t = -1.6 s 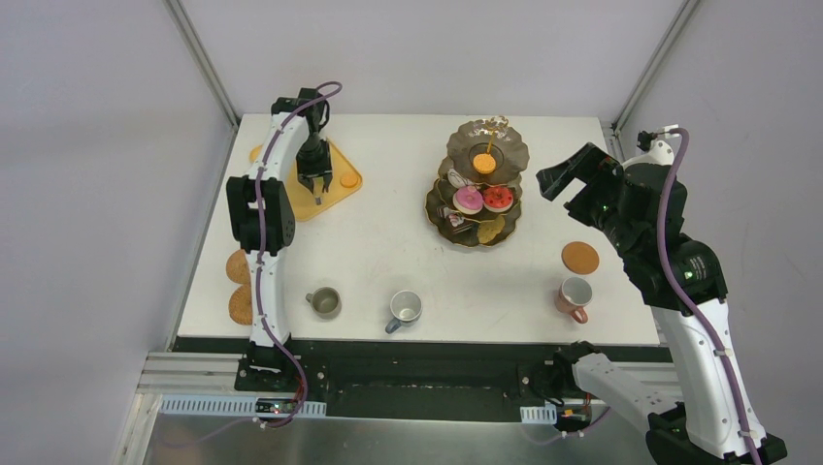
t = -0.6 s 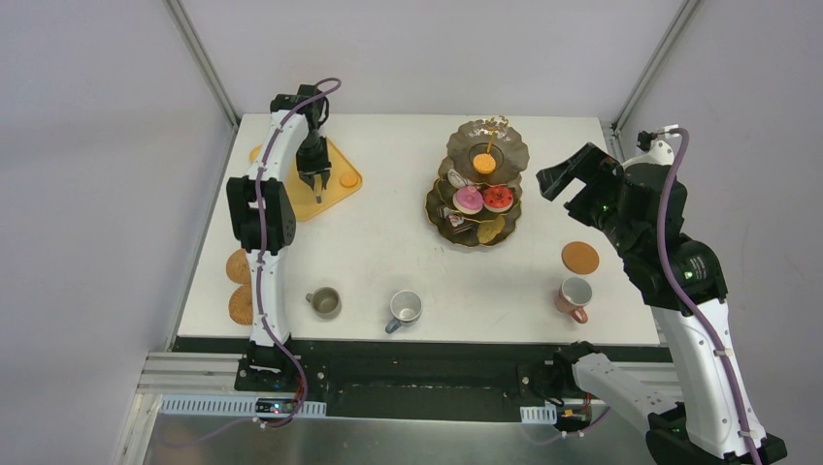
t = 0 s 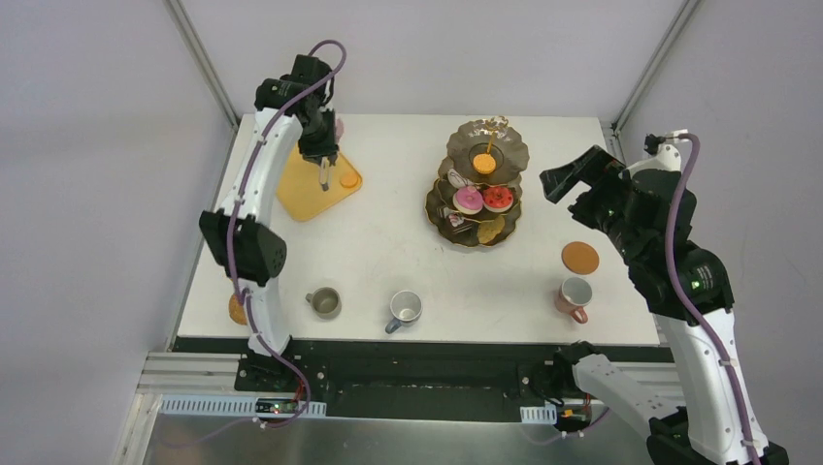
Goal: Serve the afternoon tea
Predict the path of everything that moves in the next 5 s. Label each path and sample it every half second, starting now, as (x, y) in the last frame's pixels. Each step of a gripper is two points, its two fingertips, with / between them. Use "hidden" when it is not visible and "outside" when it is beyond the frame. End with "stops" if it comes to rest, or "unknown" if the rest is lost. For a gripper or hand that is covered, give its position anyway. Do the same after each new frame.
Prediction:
pink-tipped tongs: (331, 152) (387, 156) (443, 161) (457, 163) (459, 164) (403, 152) (302, 138) (322, 171) (332, 175) (336, 177) (339, 179)
robot's left gripper: (327, 164)/(334, 163) (421, 157)/(427, 158) (443, 172)/(449, 174) (449, 173)/(456, 176) (449, 170)/(460, 174) (437, 164)/(448, 168) (289, 154)/(303, 152) (323, 188)/(332, 186) (328, 188)/(338, 188) (332, 190)/(342, 191) (331, 193)/(342, 194)

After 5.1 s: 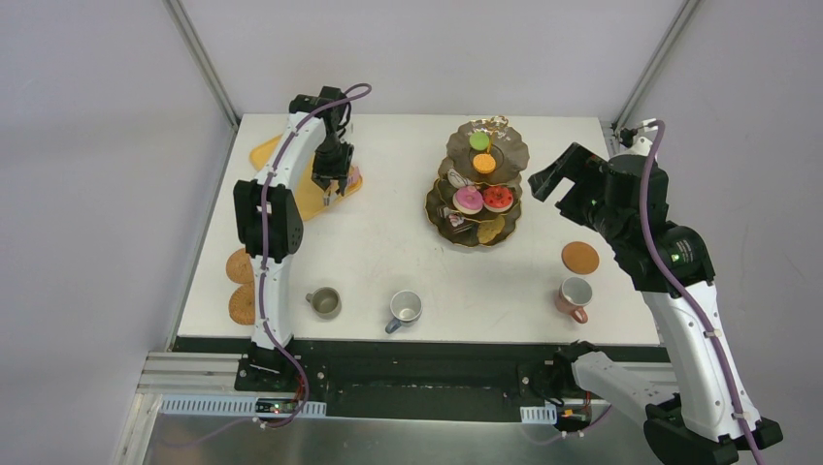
pink-tipped tongs: (339, 179) (340, 185) (341, 192) (341, 194) (339, 193) (333, 187) (357, 173) (428, 178) (449, 186) stops
orange macaron: (348, 180) hidden hidden hidden hidden hidden hidden (447, 121) hidden hidden hidden
robot's left gripper: (332, 193)/(342, 194) (335, 199)/(345, 200) (333, 204)/(344, 206) (332, 208)/(342, 209) (334, 206)/(341, 207) (328, 199)/(334, 200) (324, 163)/(330, 163) (418, 188)/(424, 191) (438, 193)/(444, 196) (433, 196)/(438, 199) (431, 197)/(440, 201)
robot's right gripper: (535, 178)/(573, 195) (535, 178)/(572, 195) (535, 178)/(572, 195) (535, 178)/(572, 195) (535, 178)/(572, 195) (535, 178)/(572, 195) (541, 175)/(578, 193) (554, 177)/(590, 194) stops

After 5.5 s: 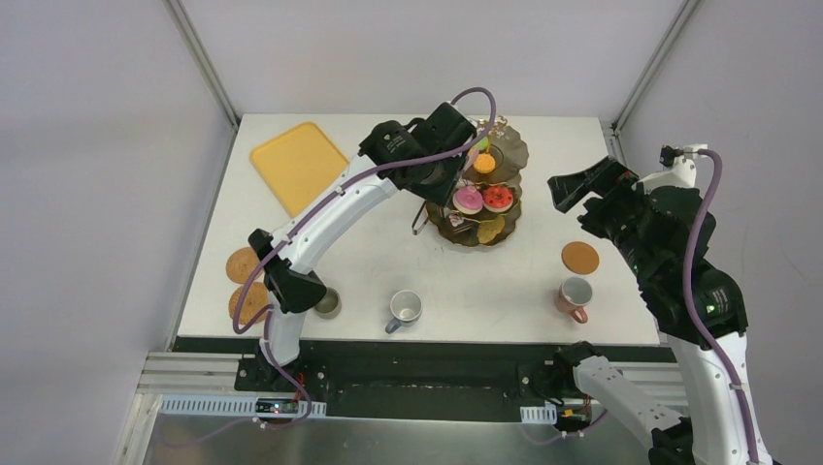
pink-tipped tongs: (445, 188) (441, 180) (305, 158) (300, 183) (310, 188) stops
round woven coaster: (246, 265) (246, 265) (246, 265) hidden (246, 265) (246, 265) (246, 265) (246, 265) (270, 261) (315, 258) (372, 234)
robot's left gripper: (430, 194)/(441, 199) (426, 186)/(437, 191) (300, 160)/(311, 159) (302, 195)/(309, 192) (311, 202)/(323, 197) (298, 193)/(328, 180) (225, 254)/(250, 228) (250, 273)/(252, 267) (251, 264)/(251, 263) (312, 265)/(313, 263) (380, 238)/(382, 237)
robot's right gripper: (554, 179)/(590, 196) (554, 179)/(590, 196) (551, 178)/(588, 195) (550, 176)/(589, 194) (549, 174)/(587, 193) (547, 175)/(586, 191) (543, 182)/(582, 195) (536, 191)/(574, 202) stops

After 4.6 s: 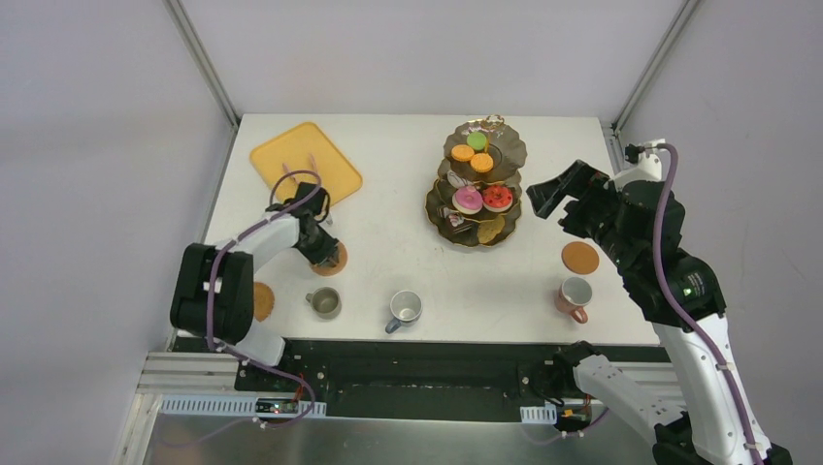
round woven coaster: (328, 257) (390, 225) stops
blue-grey mug: (405, 310) (405, 310) (405, 310) (405, 310) (405, 310) (405, 310) (406, 311) (396, 261) (389, 218) (385, 213) (383, 212)
robot's left gripper: (333, 265)/(335, 263) (392, 230)/(394, 229) (382, 226)/(402, 216) (365, 244)/(387, 251) (380, 280)/(405, 298) (386, 290)/(398, 299) (396, 298)/(396, 299) (367, 243)/(367, 243) (379, 214)/(379, 214) (372, 209)/(373, 209) (368, 211)/(373, 211)
robot's right gripper: (532, 188)/(569, 200) (535, 190)/(573, 204) (537, 198)/(576, 210) (531, 198)/(570, 210) (530, 202)/(568, 214) stops

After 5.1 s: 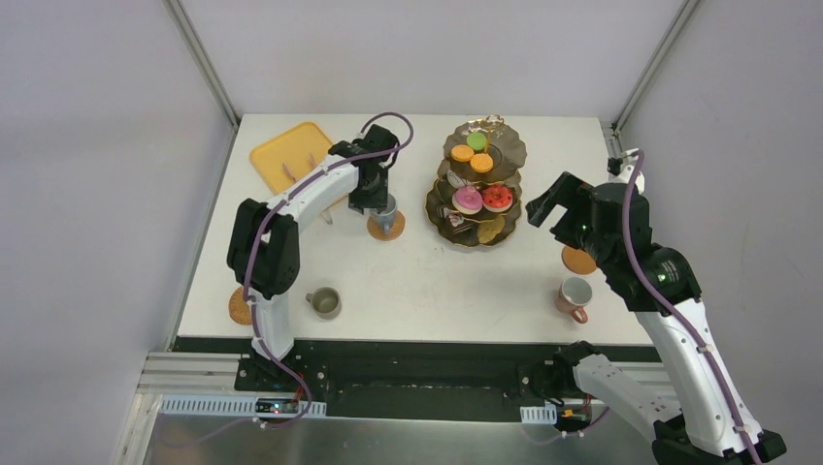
round woven coaster: (251, 303) (251, 303) (251, 303) (266, 292) (293, 271) (320, 251) (362, 267) (399, 264) (411, 260) stops
robot's left gripper: (363, 210)/(376, 210) (290, 219)/(309, 213) (248, 299)/(248, 299) (245, 310)/(245, 310) (258, 283)/(258, 283) (315, 258)/(315, 258) (356, 272)/(356, 272) (401, 268)/(401, 268) (410, 262)/(410, 262) (366, 237)/(390, 234) (322, 293)/(339, 288)
robot's right gripper: (531, 205)/(569, 220) (529, 205)/(567, 221) (519, 207)/(555, 221) (523, 210)/(560, 223) (524, 208)/(561, 222) (522, 207)/(559, 221) (527, 208)/(564, 224) (530, 209)/(566, 225) (533, 213)/(569, 229) (531, 217)/(567, 233) (523, 219)/(559, 235)

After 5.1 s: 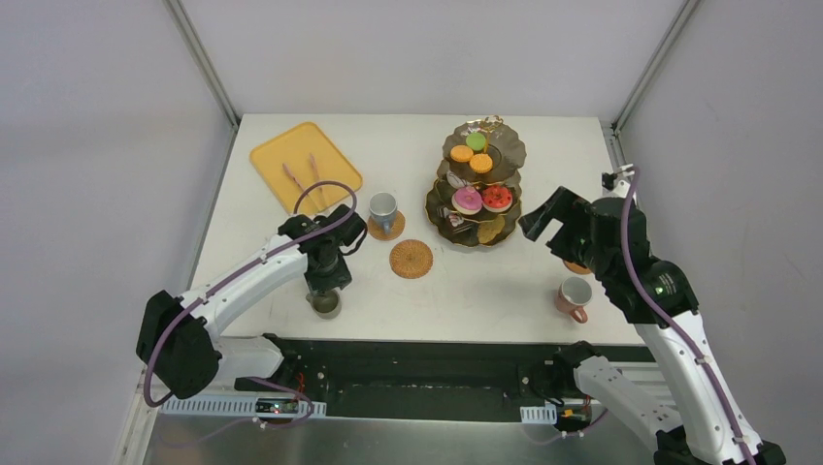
olive green cup: (325, 302) (323, 301) (362, 279) (396, 262) (410, 254) stops
smooth brown coaster: (580, 257) (580, 257) (580, 257) (580, 257) (580, 257) (580, 257) (580, 257) (580, 257) (566, 256) (526, 269) (484, 284)
robot's left gripper: (324, 292)/(337, 287) (333, 294)/(333, 294) (393, 269)/(393, 269) (420, 254)/(420, 254) (419, 254)/(425, 256) (418, 238)/(445, 245) (378, 207)/(409, 219) (343, 182)/(380, 199) (333, 174)/(371, 192) (330, 168)/(369, 186) (326, 162)/(367, 176)
robot's right gripper: (524, 219)/(559, 234) (530, 222)/(565, 237) (536, 224)/(571, 240) (543, 226)/(579, 244) (546, 228)/(581, 248) (537, 226)/(568, 244) (578, 242)/(584, 249) (578, 262)/(579, 264) (559, 249)/(565, 255) (516, 267)/(522, 273) (470, 282)/(477, 287)

